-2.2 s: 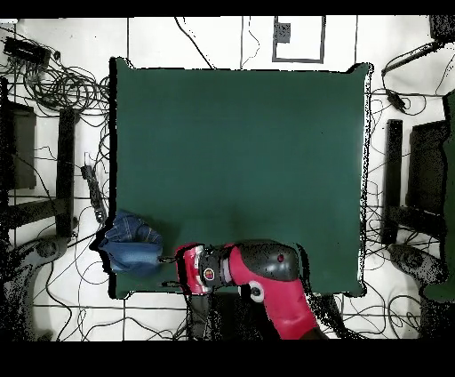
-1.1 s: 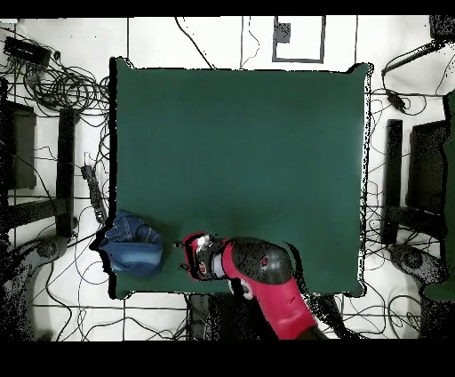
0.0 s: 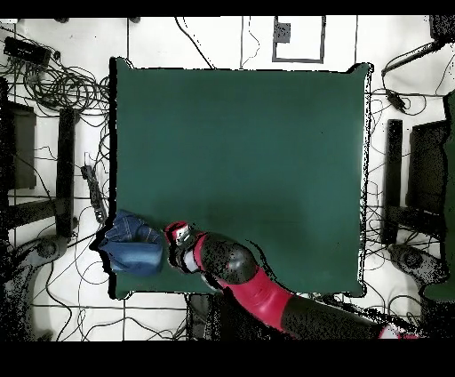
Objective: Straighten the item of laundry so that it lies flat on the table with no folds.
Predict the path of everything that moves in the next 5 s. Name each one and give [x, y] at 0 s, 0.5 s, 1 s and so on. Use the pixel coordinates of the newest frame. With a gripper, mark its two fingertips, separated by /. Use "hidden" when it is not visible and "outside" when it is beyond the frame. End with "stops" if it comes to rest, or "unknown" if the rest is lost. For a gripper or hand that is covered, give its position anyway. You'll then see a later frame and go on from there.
gripper: [169, 231]/[173, 244] [143, 244]/[148, 257] [124, 255]/[128, 269] [119, 257]/[123, 271] [121, 245]/[124, 259] [123, 240]/[126, 254] [130, 234]/[134, 248] [147, 231]/[149, 236] [159, 224]/[159, 224] [161, 224]/[161, 224] [155, 219]/[156, 222]

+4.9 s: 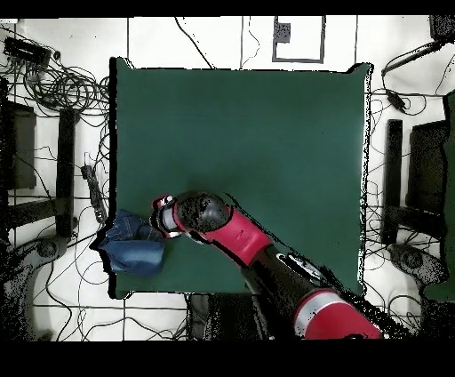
blue jeans: [132, 245] [132, 245] [132, 245] [132, 245] [131, 245] [128, 247] [124, 249] [124, 249] [117, 255] [109, 258] [102, 253]
gripper: [155, 219]/[156, 222] [144, 212]/[147, 227] [134, 210]/[138, 224] [140, 207]/[142, 221] [132, 226]/[135, 239] [122, 234]/[125, 248] [119, 248]/[119, 248] [120, 247]/[120, 247] [113, 253]/[113, 254] [123, 260]/[123, 260] [114, 249]/[114, 249]

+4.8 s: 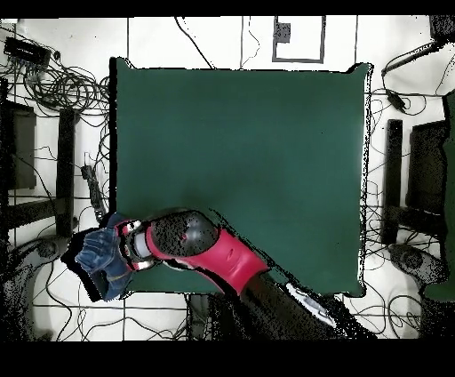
blue jeans: [106, 256] [90, 247] [55, 238] [51, 226] [56, 212] [74, 210] [108, 214] [129, 225] [145, 233] [149, 231] [154, 230]
gripper: [118, 252]/[118, 252] [96, 247]/[96, 247] [37, 260]/[37, 260] [24, 246]/[24, 247] [31, 229]/[31, 229] [76, 222]/[76, 222] [128, 226]/[128, 227] [158, 247]/[158, 248] [186, 256]/[187, 256] [198, 248]/[198, 249] [208, 247]/[208, 247]

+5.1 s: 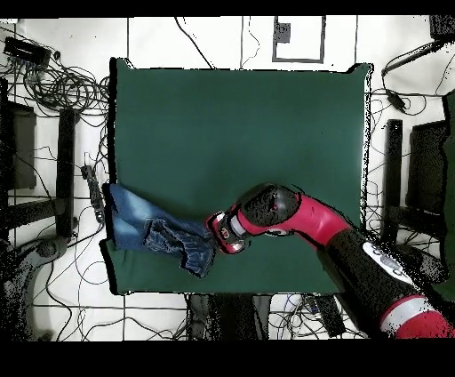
blue jeans: [155, 230] [162, 229] [172, 228] [178, 225] [180, 223] [181, 223] [184, 223] [189, 223] [195, 223] stops
gripper: [209, 246]/[209, 246] [227, 246]/[227, 246] [243, 248]/[244, 248] [252, 240]/[253, 240] [255, 234]/[255, 234] [257, 233]/[257, 233] [261, 235]/[261, 235] [270, 238]/[270, 238] [282, 239]/[282, 239] [284, 235]/[284, 235] [283, 235]/[283, 235]

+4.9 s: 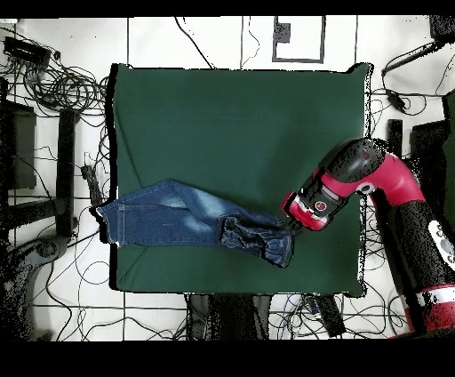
blue jeans: [198, 222] [198, 222] [205, 222] stops
gripper: [283, 235]/[283, 235] [282, 234]/[284, 235] [281, 232]/[294, 241] [293, 232]/[307, 239] [286, 229]/[300, 236] [264, 216]/[278, 223] [256, 218]/[270, 226] [255, 226]/[268, 235] [260, 232]/[271, 243] [273, 229]/[280, 242] [263, 227]/[266, 241]

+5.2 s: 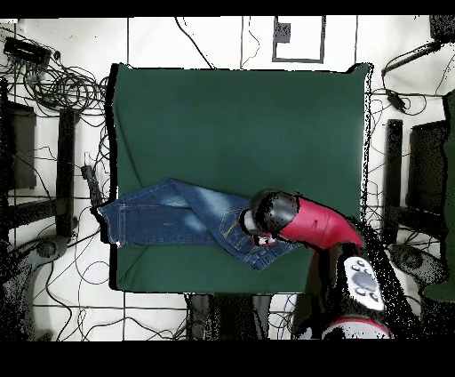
gripper: [259, 227]/[261, 241] [232, 230]/[231, 245] [232, 224]/[229, 238] [251, 221]/[246, 234] [250, 236]/[244, 248] [233, 240]/[227, 252] [237, 241]/[231, 254] [248, 245]/[241, 256] [239, 245]/[232, 256] [234, 245]/[227, 256] [234, 251]/[234, 251]

